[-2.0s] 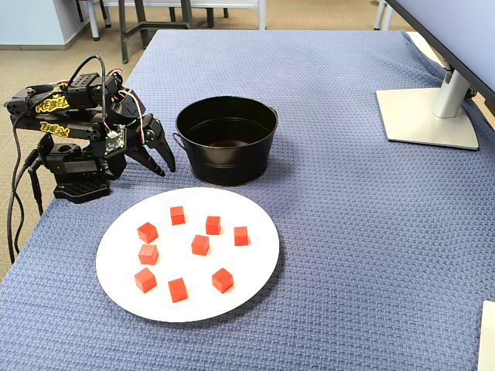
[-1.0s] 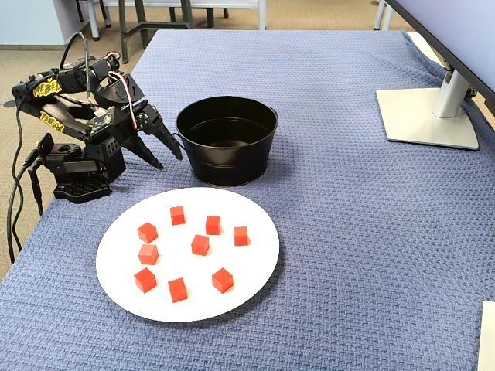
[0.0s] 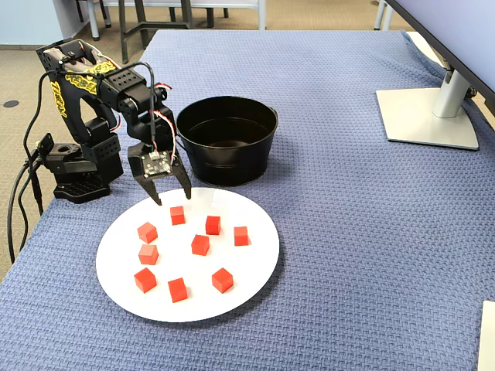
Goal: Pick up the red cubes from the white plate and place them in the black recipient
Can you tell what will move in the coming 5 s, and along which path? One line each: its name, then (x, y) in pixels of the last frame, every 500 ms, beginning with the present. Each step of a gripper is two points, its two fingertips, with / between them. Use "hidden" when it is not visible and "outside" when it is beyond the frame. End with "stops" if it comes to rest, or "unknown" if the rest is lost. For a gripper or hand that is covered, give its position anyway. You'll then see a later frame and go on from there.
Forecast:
red cube: (177, 216) (176, 216) (175, 216) (174, 216) (194, 185) (213, 155) hidden hidden hidden hidden hidden
red cube: (213, 225) (213, 225) (213, 225) (213, 225) (213, 225) (213, 225) (213, 225) (213, 225) (213, 225) (212, 225) (211, 213)
gripper: (165, 208)/(180, 204) (169, 218)/(183, 214) (172, 222)/(180, 220) (170, 224)/(172, 223) (192, 168)/(194, 167) (215, 122)/(222, 118) (205, 156)/(223, 150) (194, 216)/(217, 217) (198, 225)/(218, 226) (204, 225)/(217, 225) (207, 229)/(209, 228)

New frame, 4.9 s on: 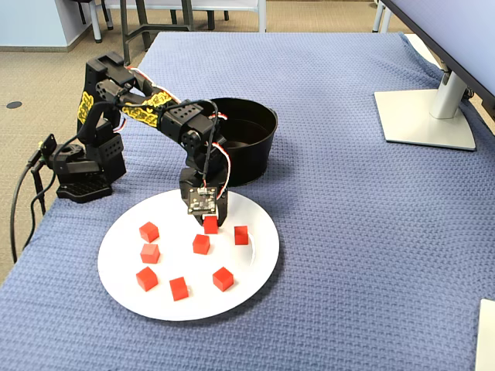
red cube: (210, 225) (215, 166) (222, 132) (225, 140) (220, 147) hidden hidden hidden hidden hidden hidden
red cube: (241, 236) (241, 236) (241, 236) (241, 236) (241, 236) (241, 236) (241, 236) (235, 236) (232, 206) (231, 181) (233, 161)
gripper: (207, 229)/(210, 228) (207, 189)/(210, 188) (224, 116)/(226, 115) (222, 127)/(241, 117) (220, 198)/(242, 194) (227, 229)/(247, 227) (228, 240)/(244, 240) (229, 242)/(236, 242) (232, 240)/(234, 240) (229, 147)/(231, 146) (229, 113)/(242, 105)

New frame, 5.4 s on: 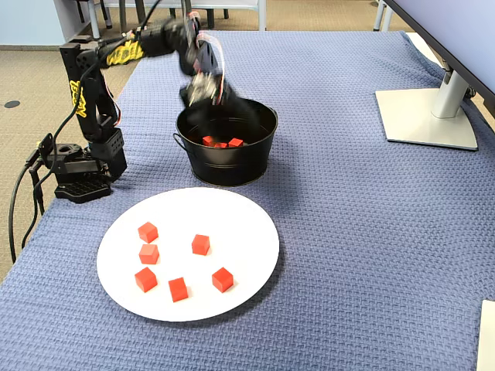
gripper: (226, 149)/(252, 139) (192, 224)/(212, 225) (187, 249)/(207, 252) (189, 252)/(203, 253) (192, 253)/(197, 254) (204, 227)/(207, 227) (224, 133)/(226, 132) (211, 133)/(231, 125) (164, 191)/(183, 183) (153, 220)/(168, 212) (144, 236)/(159, 228)

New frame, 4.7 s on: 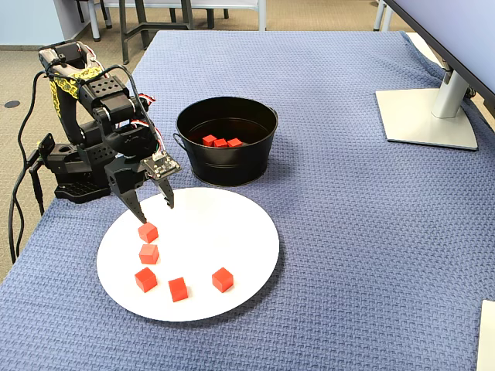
red cube: (148, 233) (148, 233) (148, 233) (172, 183) (191, 144) hidden hidden hidden hidden hidden hidden
red cube: (148, 254) (148, 254) (148, 254) (148, 254) (148, 254) (148, 254) (148, 254) (148, 254) (148, 255) (151, 245) (160, 218)
gripper: (149, 226)/(164, 217) (142, 240)/(156, 232) (142, 249)/(152, 243) (151, 223)/(153, 222) (204, 133)/(206, 132) (204, 123)/(224, 111) (169, 213)/(186, 211) (145, 246)/(164, 246) (134, 257)/(154, 256) (135, 264)/(144, 263) (145, 249)/(148, 249)

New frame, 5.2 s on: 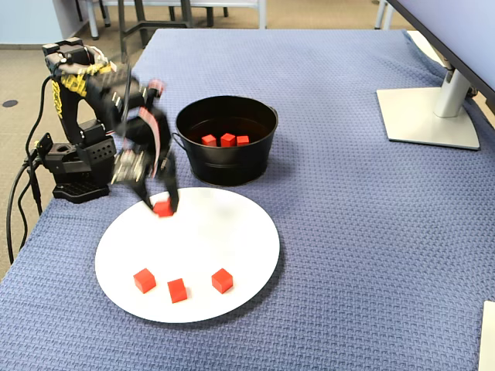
red cube: (163, 208) (187, 180) (212, 152) (217, 147) stops
red cube: (145, 280) (145, 280) (145, 280) (145, 280) (145, 280) (145, 280) (144, 280) (143, 275) (164, 244) hidden hidden
gripper: (160, 219)/(163, 218) (216, 139)/(218, 137) (211, 133)/(235, 118) (155, 227)/(182, 215) (149, 263)/(172, 250) (134, 276)/(158, 264) (131, 295)/(153, 283) (133, 296)/(136, 295) (164, 237)/(167, 236) (211, 138)/(213, 136) (216, 128)/(231, 114)

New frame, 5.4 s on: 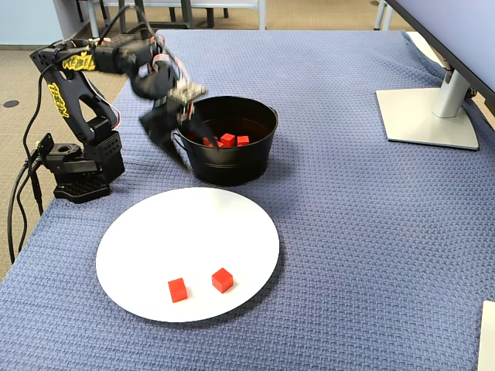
red cube: (178, 290) (178, 290) (178, 290) (178, 290) (178, 290) (178, 290) (177, 290) (172, 290) (171, 259) (187, 183) (196, 138)
gripper: (195, 174)/(215, 160) (182, 237)/(205, 225) (176, 245)/(202, 238) (172, 268)/(195, 263) (171, 282)/(192, 277) (157, 291)/(178, 287) (158, 295)/(176, 291) (161, 302)/(171, 300) (160, 299)/(163, 298) (172, 211)/(175, 211) (200, 124)/(202, 122)

